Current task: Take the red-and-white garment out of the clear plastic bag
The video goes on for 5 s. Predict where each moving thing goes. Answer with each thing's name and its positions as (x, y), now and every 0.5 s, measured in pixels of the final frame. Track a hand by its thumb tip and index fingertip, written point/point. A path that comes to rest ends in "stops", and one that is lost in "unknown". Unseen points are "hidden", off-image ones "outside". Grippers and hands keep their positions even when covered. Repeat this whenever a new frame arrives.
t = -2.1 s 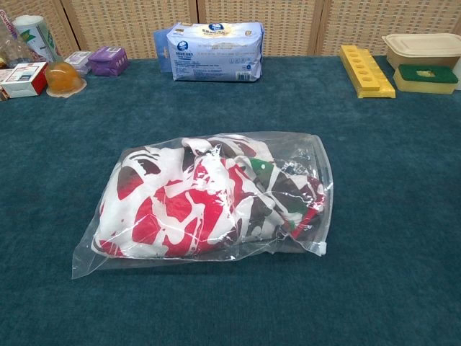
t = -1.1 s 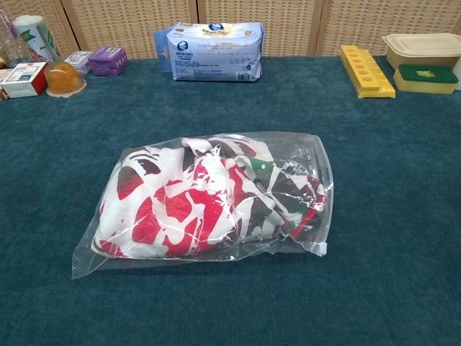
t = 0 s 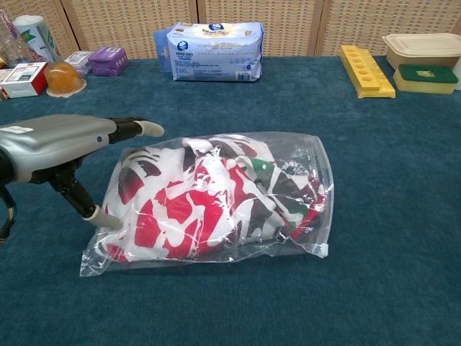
clear plastic zip bag: (215, 200) (234, 189) (242, 186) (241, 187) (242, 187) (238, 188) (227, 186) (258, 131) (254, 86) (275, 98) (292, 99)
red-and-white patterned garment: (210, 199) (226, 185) (233, 180) (233, 180) (233, 181) (232, 182) (230, 185) (259, 130) (255, 86) (278, 98) (297, 99)
left robot hand: (120, 226)/(162, 133) (152, 158)/(190, 82) (155, 130)/(206, 57) (157, 148)/(233, 79) (196, 175)/(284, 125) (227, 186)/(301, 149) (248, 195)/(291, 164) (274, 132)/(287, 76) (255, 87)/(260, 29) (277, 101)/(283, 41) (297, 105)/(305, 43)

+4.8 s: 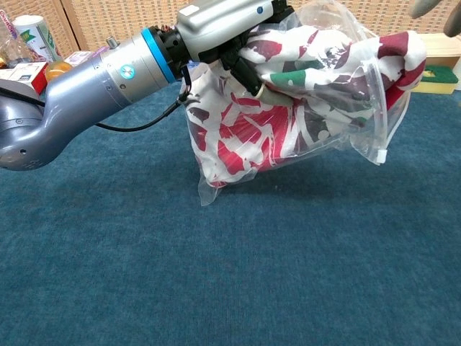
clear plastic zip bag: (288, 98) (297, 100) (300, 102) (304, 104) (304, 104) (292, 99) (283, 90) (313, 140) (314, 152) (316, 155) (323, 154)
red-and-white patterned garment: (292, 98) (303, 101) (305, 103) (308, 105) (307, 105) (300, 102) (293, 95) (318, 145) (323, 155) (326, 158) (332, 158)
left robot hand: (292, 103)/(300, 42) (302, 106)/(312, 45) (305, 108)/(315, 48) (308, 112)/(318, 50) (308, 111)/(317, 50) (297, 105)/(307, 43) (288, 92)/(294, 26) (244, 128)/(308, 42) (182, 124)/(239, 61) (186, 139)/(222, 102) (213, 141)/(235, 120)
right robot hand: (460, 97)/(413, 15) (416, 109)/(368, 41) (395, 95)/(359, 49) (390, 78)/(354, 52) (388, 77)/(361, 59) (383, 74)/(376, 59) (393, 67)/(389, 53) (405, 84)/(397, 69) (409, 99)/(402, 81) (418, 107)/(411, 90) (425, 107)/(419, 91)

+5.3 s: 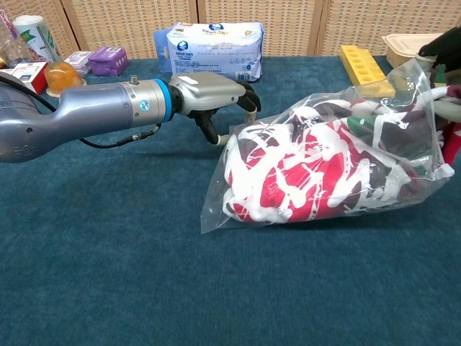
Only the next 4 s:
clear plastic zip bag: (328, 154) (327, 154) (320, 145) (252, 147) (158, 139) (103, 143) (111, 160) stops
red-and-white patterned garment: (337, 157) (339, 157) (335, 151) (328, 141) (349, 146) (369, 160) (367, 170) stops
left robot hand: (233, 139)/(250, 125) (238, 141)/(252, 131) (229, 121)/(239, 115) (164, 99)/(173, 98) (74, 77)/(83, 76) (12, 86)/(30, 59) (7, 115)/(35, 55) outside outside
right robot hand: (430, 105)/(424, 89) (431, 107)/(425, 92) (432, 93)/(427, 78) (453, 74)/(444, 63) outside outside outside outside outside

